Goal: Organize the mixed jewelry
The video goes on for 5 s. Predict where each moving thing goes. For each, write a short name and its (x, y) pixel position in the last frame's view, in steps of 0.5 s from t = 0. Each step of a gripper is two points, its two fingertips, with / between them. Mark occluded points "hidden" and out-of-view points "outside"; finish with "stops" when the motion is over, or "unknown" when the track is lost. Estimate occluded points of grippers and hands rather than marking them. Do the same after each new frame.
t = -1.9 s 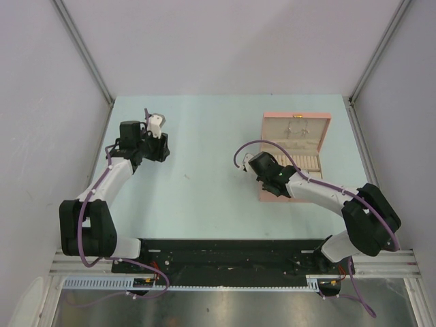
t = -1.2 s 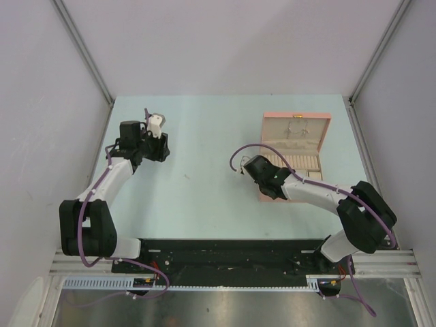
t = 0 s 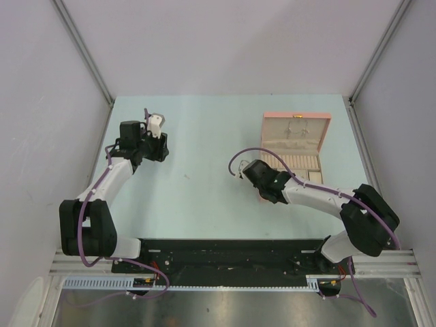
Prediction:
robot's left gripper: (157, 149)/(167, 152) (157, 149)/(167, 152) (156, 149)/(166, 152) (163, 154)/(173, 157) (172, 165)/(180, 169) (175, 171)/(183, 175) (177, 170)/(185, 175) (181, 171)/(189, 176) (190, 171)/(197, 176) (195, 170)/(202, 175) (192, 172)/(200, 177)
robot's right gripper: (281, 175)/(281, 175) (280, 176)/(281, 175) (278, 179)/(280, 174) (267, 171)/(270, 166) (243, 168)/(246, 162) (245, 168)/(247, 163) (246, 168)/(249, 164) (247, 169)/(249, 165) (249, 168)/(251, 164) stops

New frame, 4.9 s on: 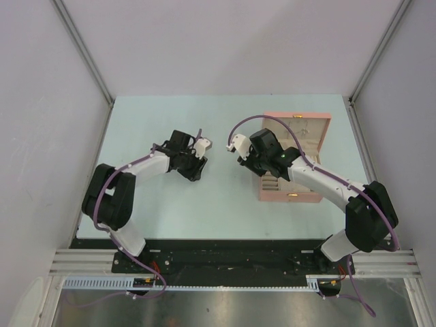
small silver earring: hidden hidden hidden hidden hidden hidden hidden (234, 161) (253, 164) (277, 167) (276, 171)
robot's left gripper: (193, 172)/(200, 178) (192, 176)/(199, 183) (194, 177)/(199, 181) (196, 178)/(198, 180) (198, 177)/(199, 179) (197, 178)/(199, 180) (198, 179)/(198, 179) (221, 167)/(221, 167) (256, 157)/(256, 157) (280, 164)/(280, 164) (279, 167)/(279, 167)
robot's right gripper: (251, 168)/(253, 164) (252, 169)/(254, 165) (256, 167)/(258, 164) (257, 167)/(259, 163) (258, 165)/(260, 162) (258, 165)/(260, 162) (260, 166)/(262, 163) (276, 153)/(278, 151) (306, 143)/(309, 141) (317, 148)/(321, 147) (321, 151)/(324, 150)

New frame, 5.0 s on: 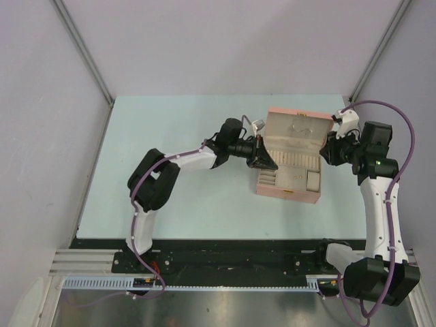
small silver earring: (276, 172) (272, 166) (267, 161) (278, 171) (284, 175) (288, 180) (290, 183) (289, 185) (289, 185) (288, 182) (285, 180)
robot's left gripper: (278, 168)/(278, 168) (270, 171)/(270, 171) (269, 157)/(269, 157) (279, 169)/(279, 169) (285, 170)/(285, 170) (290, 178)/(290, 178) (292, 179)/(292, 179) (290, 181)/(290, 181) (291, 180)/(291, 180) (289, 178)/(289, 178) (286, 175)/(286, 175)
robot's right gripper: (321, 151)/(324, 150) (319, 153)/(322, 152) (319, 153)/(322, 152) (315, 157)/(318, 156) (313, 160)/(317, 158) (313, 162)/(316, 161) stops

